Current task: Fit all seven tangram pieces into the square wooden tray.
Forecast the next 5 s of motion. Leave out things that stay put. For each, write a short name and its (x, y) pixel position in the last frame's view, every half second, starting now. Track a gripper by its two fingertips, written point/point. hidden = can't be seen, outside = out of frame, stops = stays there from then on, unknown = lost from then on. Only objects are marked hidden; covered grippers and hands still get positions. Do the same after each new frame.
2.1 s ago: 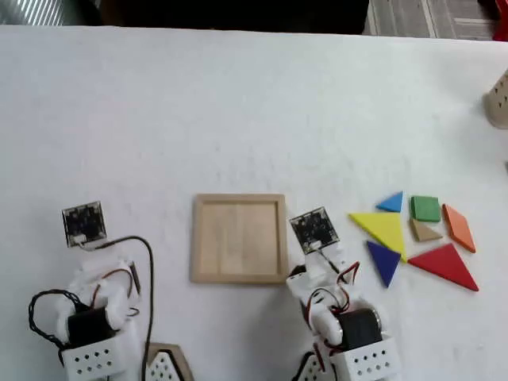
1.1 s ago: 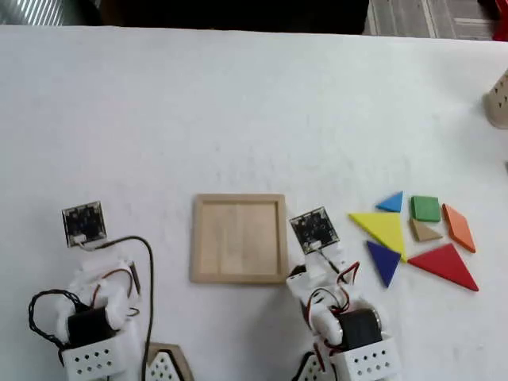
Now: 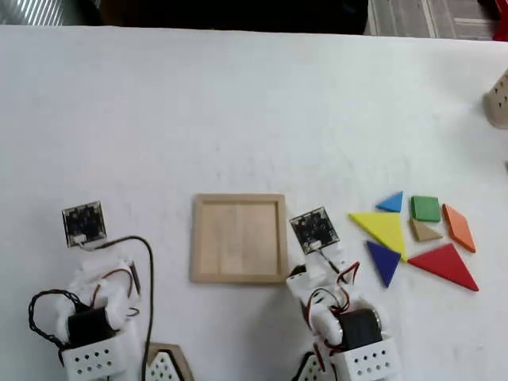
left gripper: (121, 263)/(129, 261) (120, 233)/(129, 232) (157, 231)/(166, 232) (166, 235)/(176, 237) (162, 241)/(173, 242) (157, 246)/(171, 247) (156, 252)/(180, 251) (156, 252)/(190, 249) stops
right gripper: (301, 269)/(310, 266) (301, 269)/(310, 266) (328, 256)/(338, 255) (335, 251)/(346, 250) (358, 254)/(369, 254) (380, 258)/(395, 255) (376, 261)/(400, 247) (369, 275)/(395, 254) (373, 281)/(397, 261) (379, 285)/(400, 265) (382, 292)/(404, 270)

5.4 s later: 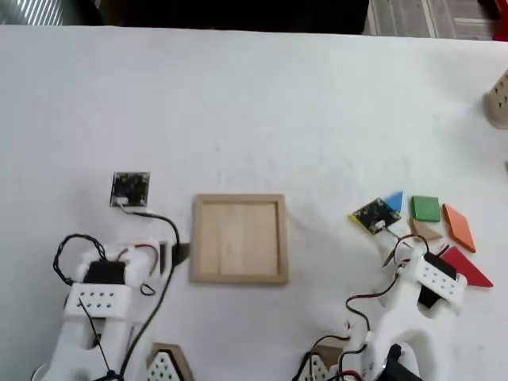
right gripper: (384, 297)/(406, 274) (385, 297)/(408, 277) (393, 289)/(416, 273) (387, 304)/(413, 289) (378, 304)/(405, 291) (378, 302)/(405, 289) (378, 296)/(404, 282) (375, 287)/(398, 272) (372, 293)/(394, 275) (375, 295)/(394, 277) (378, 295)/(395, 280)

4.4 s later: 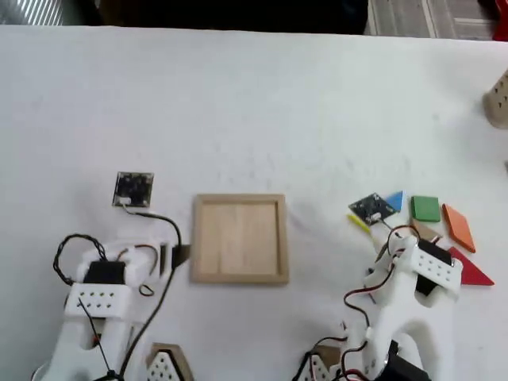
dark blue triangle: hidden hidden hidden hidden (348, 268) (345, 266) hidden hidden (340, 257) (335, 244) (331, 231)
left gripper: (156, 252)/(190, 251) (156, 252)/(190, 251) (156, 252)/(190, 251) (156, 252)/(190, 251) (149, 250)/(181, 246) stops
right gripper: (374, 295)/(394, 277) (377, 295)/(395, 279) (381, 295)/(396, 282) (381, 292)/(394, 281) (323, 265)/(336, 254) (291, 259)/(303, 246) (312, 271)/(328, 254) (332, 279)/(351, 259) (332, 270)/(349, 253) (330, 255)/(342, 241) (327, 240)/(336, 230)

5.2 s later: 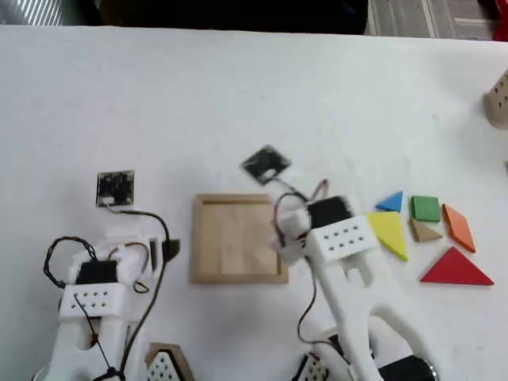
dark blue triangle: hidden (232, 221) (222, 225) (222, 225) (222, 225) (222, 225) (222, 225) (239, 224) hidden hidden hidden
left gripper: (147, 249)/(179, 245) (147, 248)/(179, 244) (147, 246)/(179, 241) (158, 245)/(191, 243) (190, 233)/(206, 237) (203, 210)/(220, 213) (204, 223)/(219, 225) (228, 220)/(241, 223) (244, 217)/(257, 220) (253, 217)/(266, 220) (245, 219)/(258, 222)
right gripper: (286, 248)/(294, 239) (231, 231)/(242, 220) (221, 237)/(237, 222) (304, 223)/(337, 214) (355, 229)/(386, 225) stops

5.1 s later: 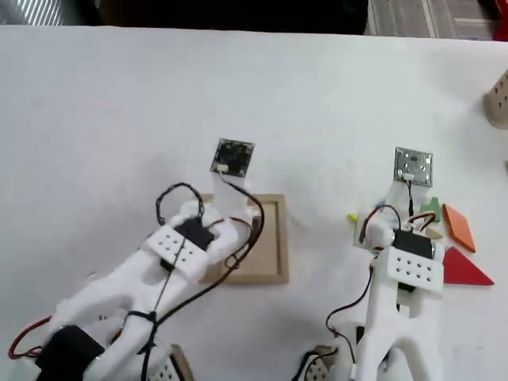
left gripper: (243, 220)/(256, 223) (230, 235)/(242, 238) (218, 249)/(230, 252) (204, 249)/(217, 252) (160, 221)/(174, 220) (167, 222)/(180, 221) (169, 219)/(182, 217) (168, 215)/(181, 214) stops
right gripper: (355, 230)/(386, 227) (354, 231)/(385, 228) (354, 232)/(385, 229) (354, 232)/(385, 229) (360, 234)/(390, 232) (390, 246)/(418, 247) (434, 243)/(461, 241) (447, 234)/(476, 227) (433, 228)/(465, 218) (438, 231)/(463, 222) (443, 234)/(461, 226)

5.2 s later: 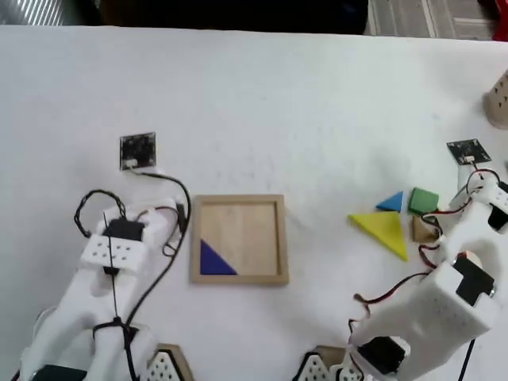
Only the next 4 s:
orange parallelogram: (453, 233) (415, 223) (311, 225) (247, 231) (248, 234) (248, 235) hidden hidden hidden
left gripper: (168, 214)/(181, 213) (166, 214)/(178, 212) (154, 210)/(167, 207) (153, 208)/(165, 205) (169, 211)/(182, 209) (214, 217)/(227, 218) (251, 234)/(263, 238) (259, 239)/(271, 243) (258, 244)/(269, 248)
right gripper: (444, 236)/(460, 228) (406, 226)/(422, 219) (303, 229)/(317, 219) (245, 236)/(260, 222) (274, 225)/(296, 212) (345, 249)/(374, 242) (363, 268)/(390, 263) stops

